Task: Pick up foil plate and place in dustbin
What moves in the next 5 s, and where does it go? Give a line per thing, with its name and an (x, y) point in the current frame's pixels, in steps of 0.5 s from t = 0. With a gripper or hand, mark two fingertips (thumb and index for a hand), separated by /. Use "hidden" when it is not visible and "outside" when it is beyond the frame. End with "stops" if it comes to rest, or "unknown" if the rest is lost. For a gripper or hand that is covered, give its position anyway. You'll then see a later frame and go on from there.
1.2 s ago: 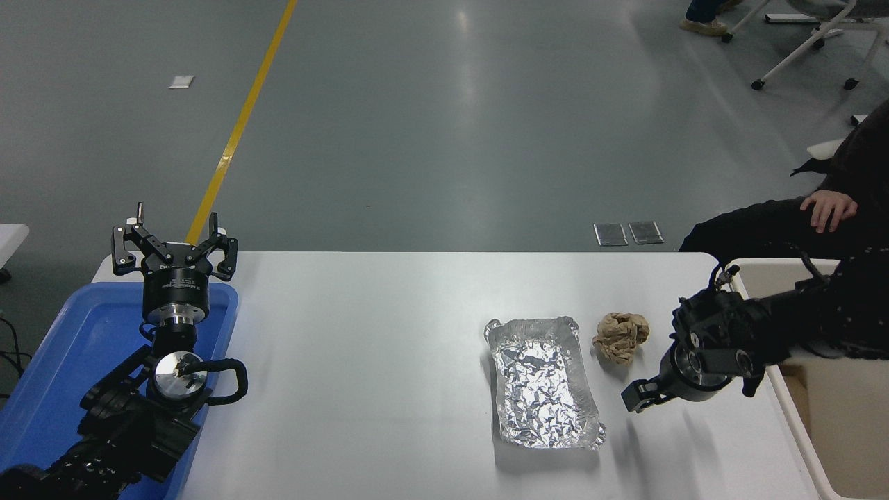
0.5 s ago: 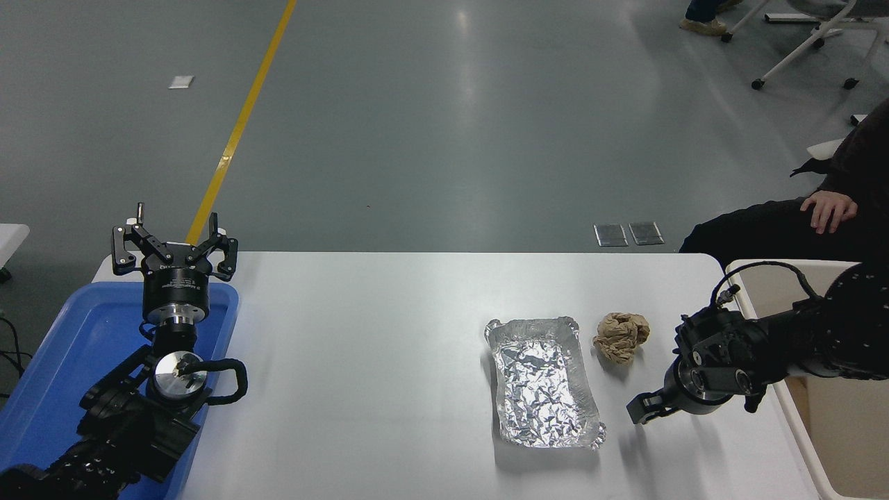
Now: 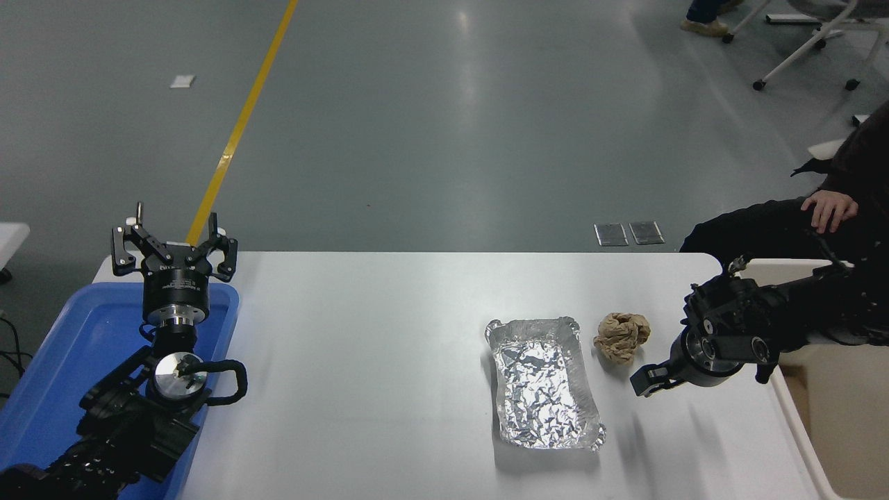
aluminium foil plate: (542, 383) (542, 383) (542, 383) (542, 383) (542, 383) (542, 383) (542, 383) (542, 383) (541, 373) (569, 329) (618, 271)
human hand on the right: outside outside outside (863, 230)/(853, 242) (867, 256)/(853, 261) outside outside (874, 251)/(861, 256) (870, 251)/(856, 256) outside (864, 251)/(849, 258)
robot's right gripper: (668, 360)/(728, 349) (712, 285)/(785, 280) (645, 256)/(721, 253) (556, 297)/(620, 291) (554, 360)/(610, 353) (567, 379)/(619, 370) (564, 383)/(609, 375) (578, 386)/(578, 386) (577, 380)/(577, 380) (617, 335)/(617, 335) (668, 266)/(668, 266)

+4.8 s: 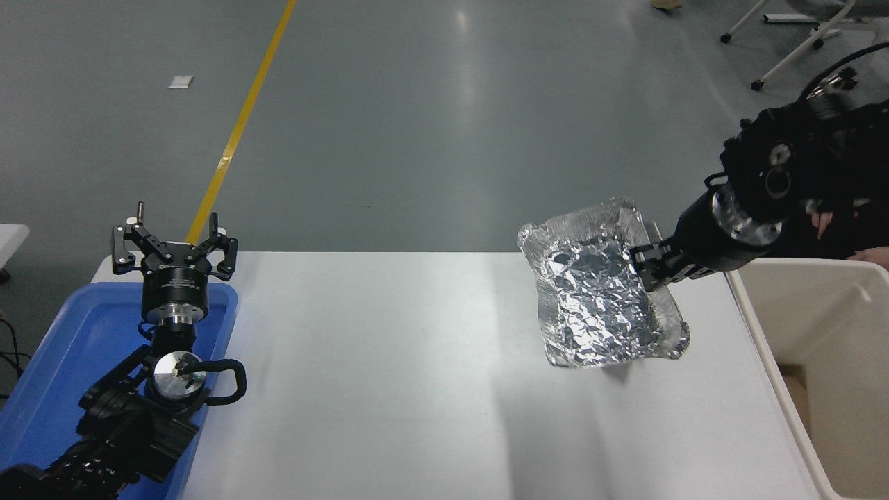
aluminium foil plate: (601, 285) (645, 255) (720, 238) (833, 230) (878, 271) (864, 335) (838, 373) hidden hidden hidden hidden
robot's right gripper: (651, 288)/(651, 288) (694, 251)/(694, 251) (769, 233)/(769, 233) outside outside outside (879, 357)/outside (858, 338)/outside (823, 312)/outside (745, 291)/(816, 289) (680, 324)/(751, 328)

